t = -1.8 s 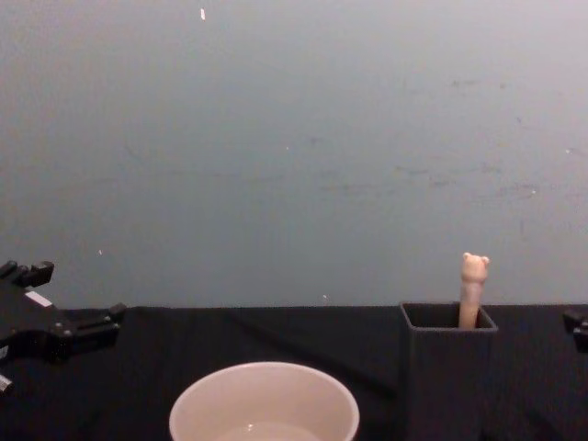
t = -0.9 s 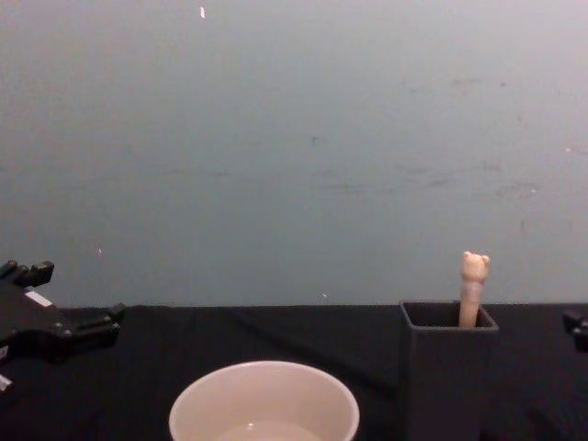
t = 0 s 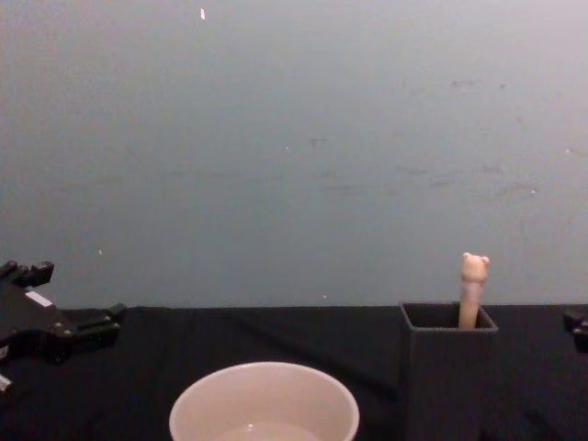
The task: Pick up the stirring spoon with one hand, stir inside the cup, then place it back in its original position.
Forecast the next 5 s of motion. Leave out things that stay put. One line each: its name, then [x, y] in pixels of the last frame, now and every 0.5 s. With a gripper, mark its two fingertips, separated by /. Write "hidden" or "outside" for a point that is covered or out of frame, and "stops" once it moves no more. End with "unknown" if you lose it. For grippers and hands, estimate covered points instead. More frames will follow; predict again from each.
metal spoon with bear-topped handle: [464, 354] [464, 354] [464, 354] [464, 354] [464, 354] [464, 354] [464, 354] [463, 336] [440, 279] [401, 202] [333, 220]
robot's right gripper: [574, 319]/outside [562, 309]/outside [497, 307]/[552, 288] [437, 287]/[491, 270] [424, 284]/[476, 266] [428, 282]/[472, 267] [443, 277]/[461, 271] [447, 270]/[459, 266] [452, 170]/[464, 168] [421, 78]/[434, 76] [307, 125]/[320, 121]

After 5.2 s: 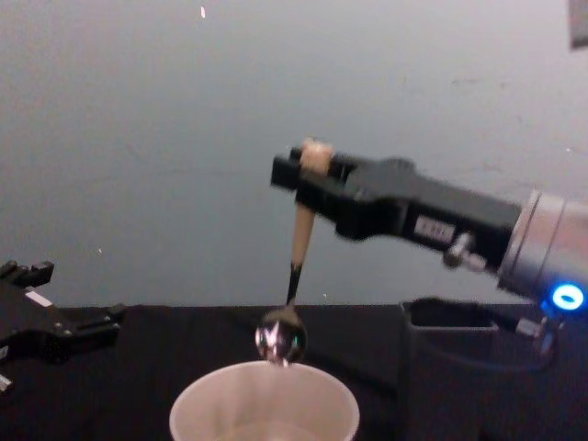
metal spoon with bear-topped handle: [299, 253] [277, 333] [273, 359] [298, 364] [292, 379] [269, 389] [283, 364] [305, 370] [292, 384] [261, 375] [288, 365]
robot's right gripper: [281, 172]/[294, 165] [255, 255]/[267, 245] [248, 284]/[260, 273] [272, 284]/[284, 273] [280, 322]/[291, 308] [238, 311]/[251, 299] [263, 283]/[276, 273] [289, 291]/[302, 280] [260, 321]/[273, 308] [236, 296]/[250, 285] [261, 286]/[274, 276]

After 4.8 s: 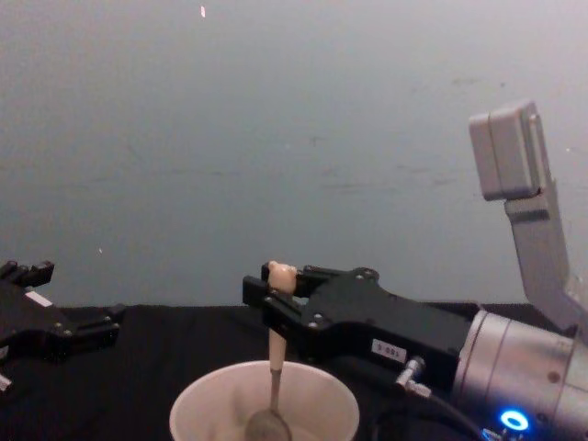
metal spoon with bear-topped handle: [277, 363] [305, 367] [293, 366] [281, 364] [284, 374] [297, 391] [284, 393] [263, 375] [277, 365] [278, 363] [281, 355]
robot's right gripper: [254, 287]/[268, 277] [283, 293]/[296, 283] [267, 318]/[280, 306] [243, 294]/[257, 285] [265, 284]/[278, 276] [301, 294]/[314, 285] [252, 318]/[266, 307] [245, 292]/[260, 283] [258, 289]/[272, 280] [258, 287]/[272, 278] [259, 278]/[273, 270]

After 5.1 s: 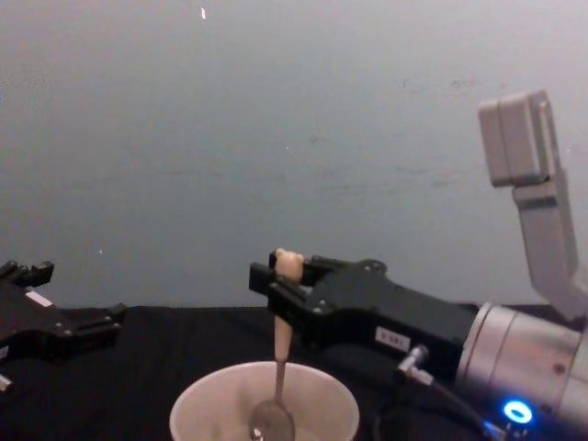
metal spoon with bear-topped handle: [281, 353] [302, 261] [385, 174] [433, 201] [459, 240] [450, 294] [447, 335] [449, 348] [451, 352] [453, 356] [455, 356]
robot's right gripper: [261, 272]/[275, 264] [287, 174]/[301, 168] [382, 85]/[397, 82] [442, 104]/[457, 99] [439, 166]/[454, 162] [432, 222]/[447, 219] [437, 262]/[452, 259] [439, 274]/[454, 271] [433, 273]/[457, 269] [415, 274]/[471, 265] [417, 237]/[485, 229]

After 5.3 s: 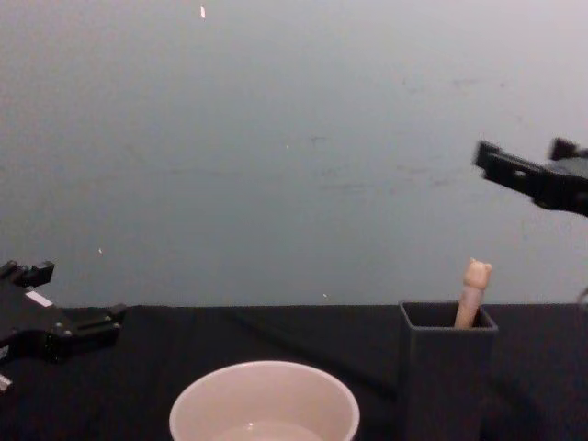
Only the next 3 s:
robot's right gripper: [494, 159]/[568, 152] [521, 302]/outside [515, 332]/[586, 310] [516, 327]/[586, 306] stops

